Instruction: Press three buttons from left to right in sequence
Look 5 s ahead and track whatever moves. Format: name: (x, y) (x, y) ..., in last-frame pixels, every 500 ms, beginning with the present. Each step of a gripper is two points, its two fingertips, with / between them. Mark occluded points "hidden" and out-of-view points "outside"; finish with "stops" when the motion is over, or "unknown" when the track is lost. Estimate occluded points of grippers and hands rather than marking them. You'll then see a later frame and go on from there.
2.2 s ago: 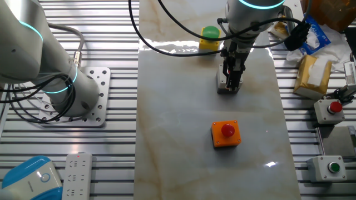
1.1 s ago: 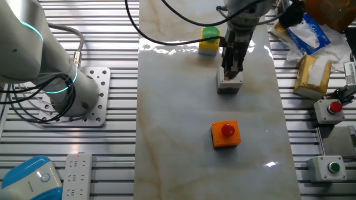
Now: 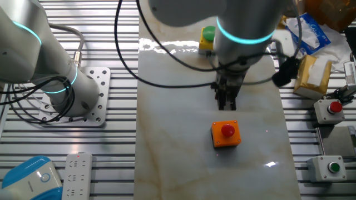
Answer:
gripper: (222, 105)/(222, 105) (223, 112)/(223, 112) (230, 123)/(230, 123) (231, 126)/(231, 126) (230, 128)/(230, 128) (228, 128)/(228, 128) (227, 128)/(227, 128) (228, 129)/(228, 129) (228, 128)/(228, 128) (229, 124)/(229, 124) (231, 112)/(231, 112)

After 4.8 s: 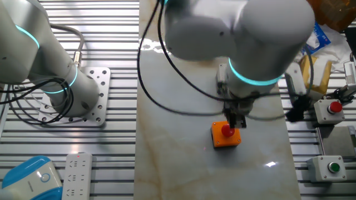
gripper: (231, 118)/(231, 118) (233, 110)/(233, 110) (240, 102)/(240, 102) (238, 84)/(238, 84) (237, 75)/(237, 75) (236, 74)/(236, 76) (233, 74)/(234, 79) (232, 72)/(233, 77) stops

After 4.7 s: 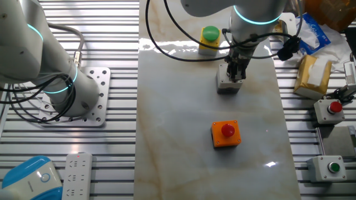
gripper: (232, 72)/(232, 77) (232, 71)/(232, 76) (231, 65)/(232, 71) (231, 59)/(231, 75) (228, 53)/(228, 64) (230, 49)/(230, 54) (231, 50)/(231, 50) (230, 50)/(230, 50) (230, 50)/(230, 50) (230, 43)/(230, 43) (229, 22)/(230, 31)

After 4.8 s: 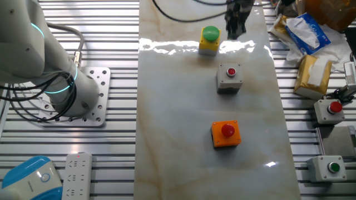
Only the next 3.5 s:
gripper: (229, 30)/(229, 34) (229, 16)/(229, 29) (218, 22)/(219, 30) (216, 27)/(216, 27) (211, 29)/(211, 29) (209, 31)/(209, 31) (208, 26)/(208, 26) (205, 23)/(205, 23)

